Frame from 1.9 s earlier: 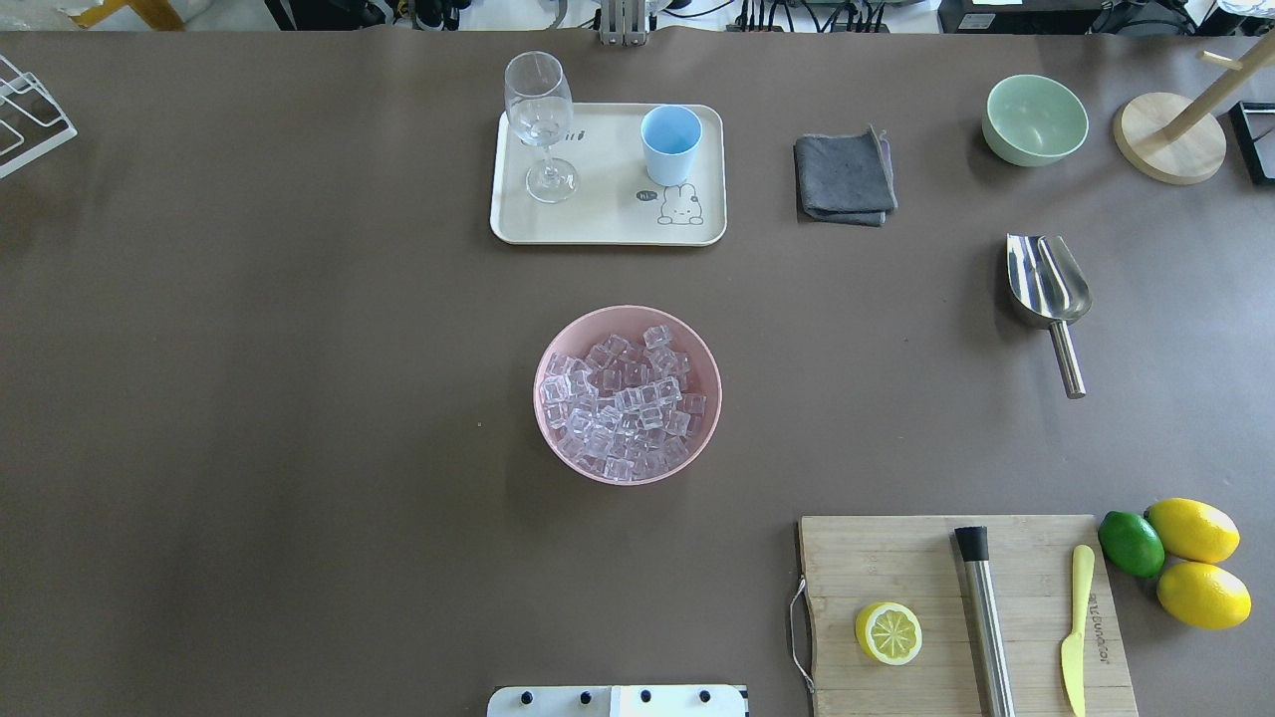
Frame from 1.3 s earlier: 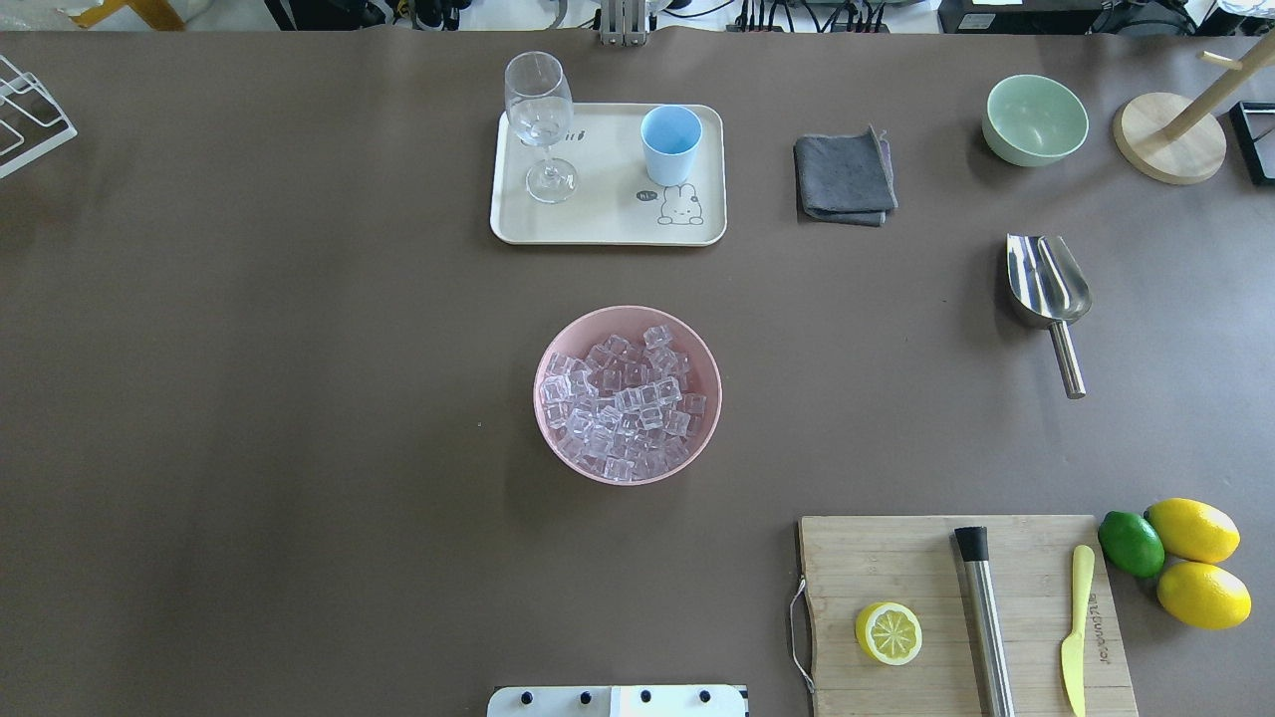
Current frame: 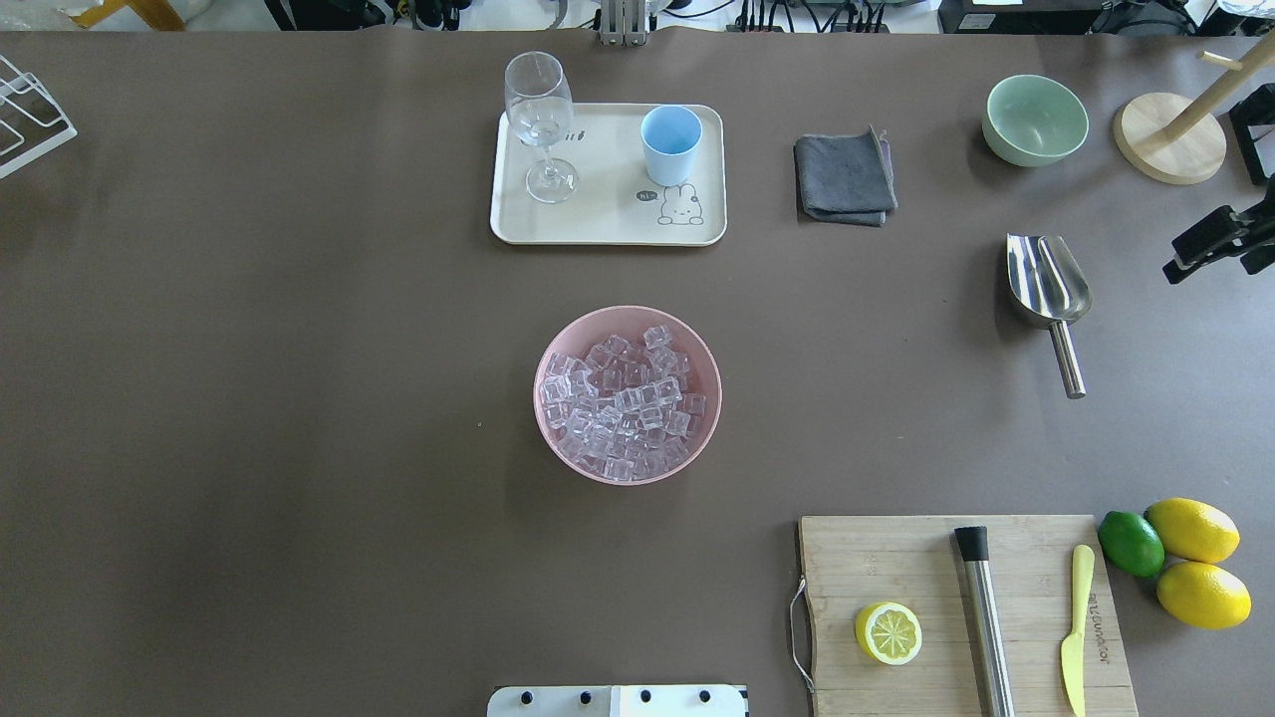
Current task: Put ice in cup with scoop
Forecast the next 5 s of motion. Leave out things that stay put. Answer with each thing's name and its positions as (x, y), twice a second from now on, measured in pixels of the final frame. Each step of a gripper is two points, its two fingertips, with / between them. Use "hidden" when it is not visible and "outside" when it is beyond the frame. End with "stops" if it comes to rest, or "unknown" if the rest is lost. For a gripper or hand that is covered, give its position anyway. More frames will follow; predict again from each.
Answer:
metal scoop: (1050, 297) (1050, 297) (1050, 297) (1050, 297) (1050, 297) (1052, 294) (1056, 291) (1060, 276) (1060, 248) (1031, 257) (978, 332)
robot's left gripper: outside outside outside/(19, 275) (106, 290)/(164, 319) (187, 314)/(232, 353) (291, 350)/(323, 402) (381, 352)/(402, 415) (447, 350)/(459, 417) (494, 351)/(500, 422) (506, 358)/(510, 431) (519, 372)/(523, 443)
robot's right gripper: (1173, 277)/(1245, 267) (1064, 318)/(1138, 320) (1028, 349)/(1100, 353) (1028, 355)/(1098, 359) (1032, 363)/(1089, 366) (1039, 367)/(1076, 369) (1046, 370)/(1062, 370) (1062, 361)/(1080, 361) (1085, 340)/(1101, 334) (1092, 348)/(1105, 334) (1074, 391)/(1080, 372)

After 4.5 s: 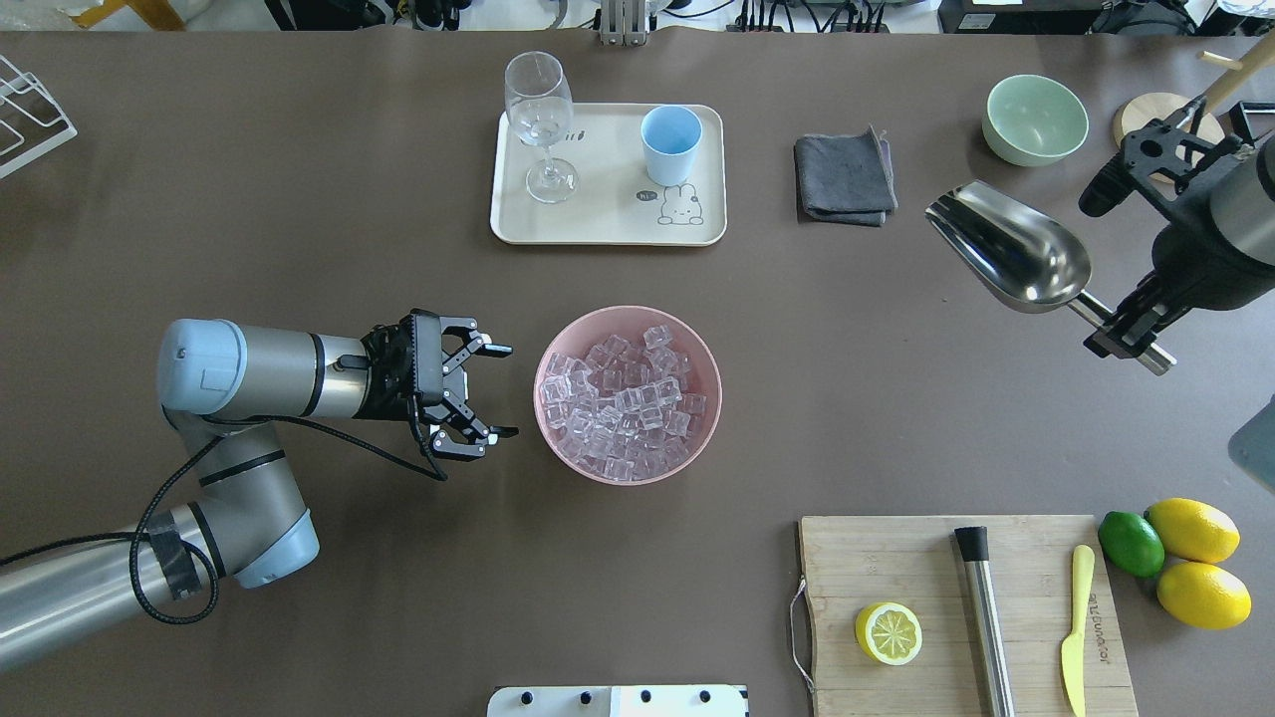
metal scoop: (1028, 259) (976, 336) (925, 343) (875, 346) (824, 350) (770, 354) (739, 362) (712, 366) (690, 364) (668, 362) (656, 360)
robot's left gripper: (506, 358)/(510, 431) (520, 373)/(524, 444) (538, 387)/(544, 458) (543, 391)/(551, 460) (549, 391)/(556, 460) stops
robot's right gripper: (1092, 349)/(1104, 335) (1074, 392)/(1079, 372) (1069, 371)/(1070, 350) (977, 340)/(975, 319) (931, 340)/(928, 320) (883, 352)/(880, 332) (855, 353)/(852, 334) (840, 363)/(838, 343) (818, 366)/(817, 347) (794, 363)/(794, 344) (772, 367)/(774, 349)

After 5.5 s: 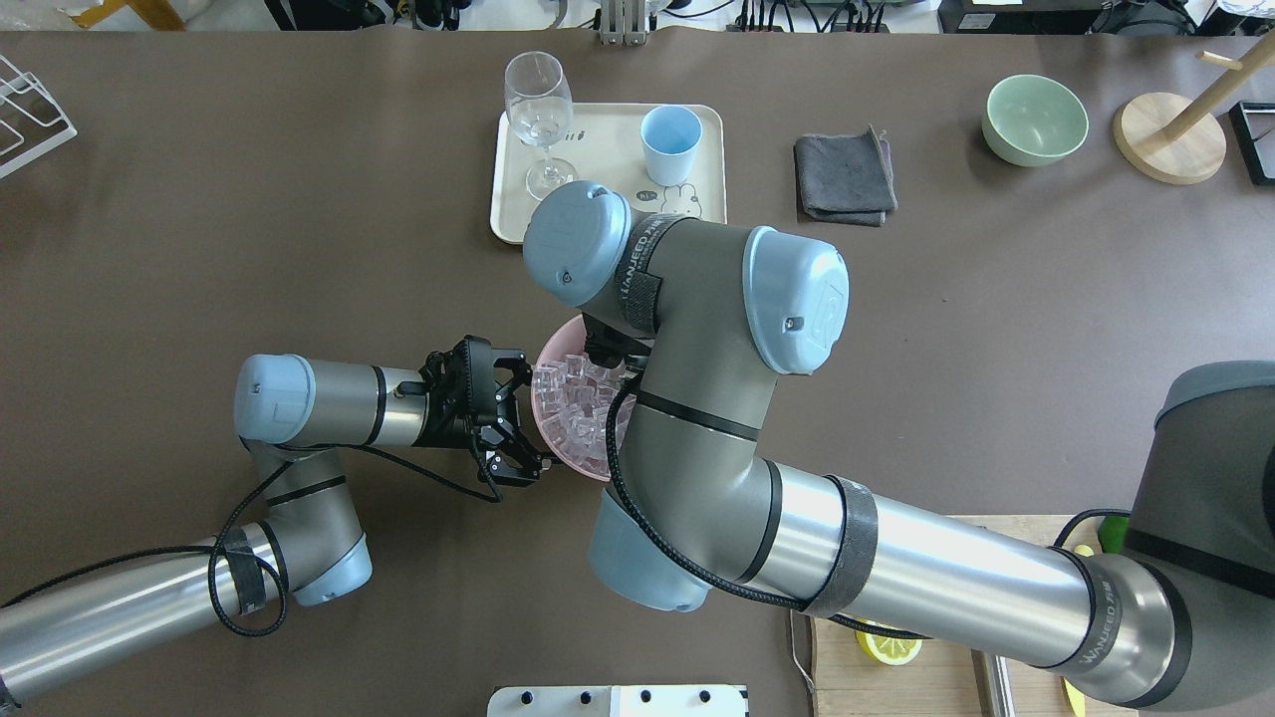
metal scoop: (657, 358) (657, 358) (656, 358) (659, 358) (656, 355) (649, 341) (641, 322) (660, 285) (697, 237) (726, 198) (742, 172)
robot's left gripper: (555, 388)/(563, 458) (555, 390)/(562, 459) (556, 394)/(563, 463) (557, 396)/(564, 465) (557, 397)/(564, 466) (557, 398)/(564, 467) (557, 398)/(563, 467) (555, 397)/(561, 466) (549, 391)/(556, 460) (527, 376)/(533, 445) (498, 356)/(505, 424)
robot's right gripper: (767, 382)/(769, 363) (756, 380)/(759, 362) (743, 378)/(747, 360) (747, 384)/(752, 366) (744, 389)/(750, 371) (730, 385)/(737, 368) (726, 381)/(734, 364) (721, 349)/(732, 333) (746, 314)/(759, 300) (782, 278)/(796, 267) (773, 253)/(789, 245)

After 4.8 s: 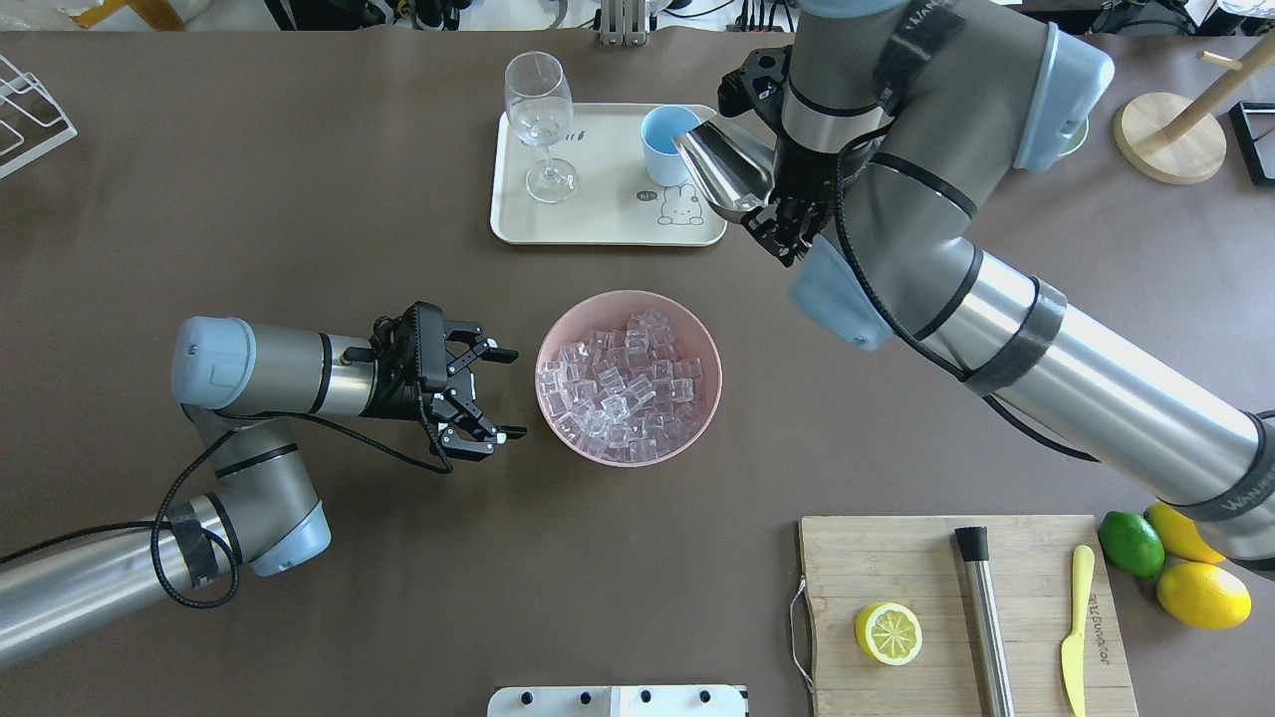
metal scoop: (739, 181) (745, 161) (744, 150) (742, 144) (743, 138) (769, 130) (843, 144) (929, 194) (977, 247) (984, 305) (971, 335)
robot's left gripper: (513, 363)/(519, 432) (482, 343)/(490, 412) (428, 315)/(437, 381) (341, 287)/(356, 348) (241, 260)/(269, 312) (115, 234)/(157, 272) (22, 249)/(74, 269) outside outside outside outside
robot's right gripper: (782, 262)/(797, 253) (767, 245)/(784, 236) (773, 229)/(790, 220) (775, 199)/(792, 190) (778, 188)/(795, 179) (796, 170)/(813, 161) (870, 193)/(888, 185) (964, 266)/(984, 261) (1011, 323)/(1030, 321) (996, 379)/(1014, 378) (977, 416)/(994, 414)

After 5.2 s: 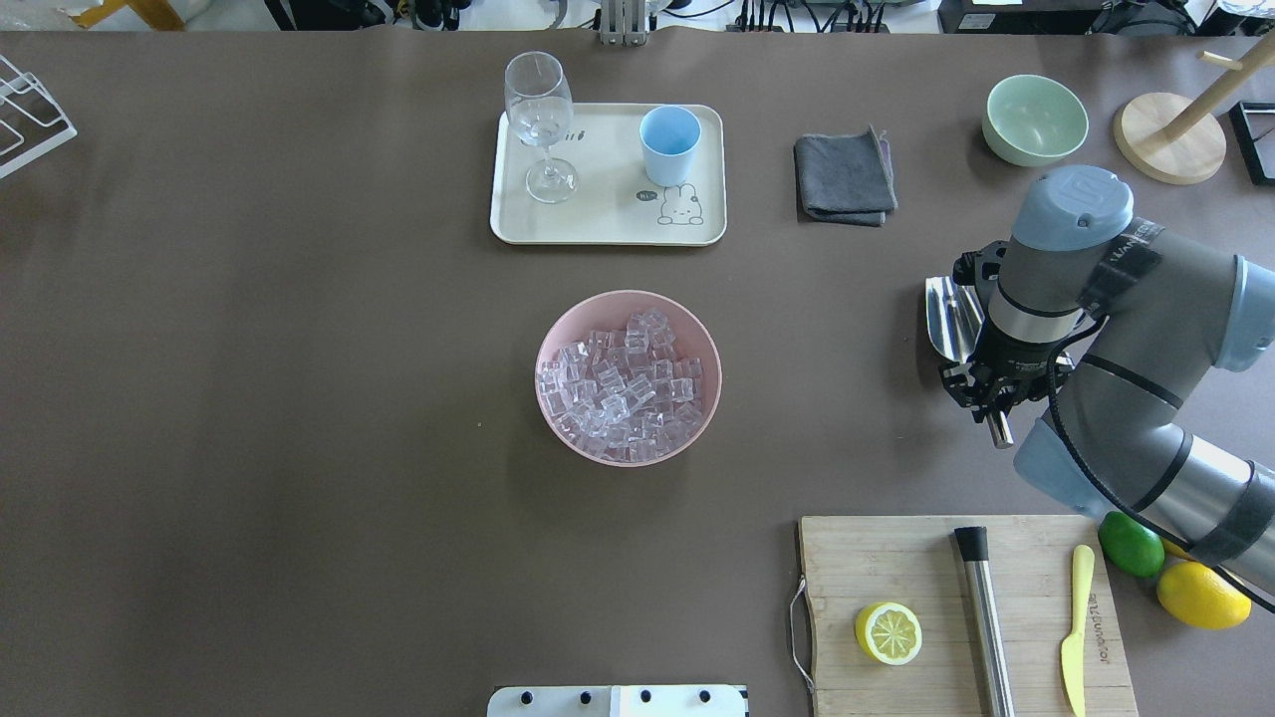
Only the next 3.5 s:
robot's right gripper: (975, 418)/(993, 417) (952, 414)/(1005, 409) (953, 367)/(1032, 363) (1060, 269)/(1144, 273) (1273, 237)/outside outside outside outside

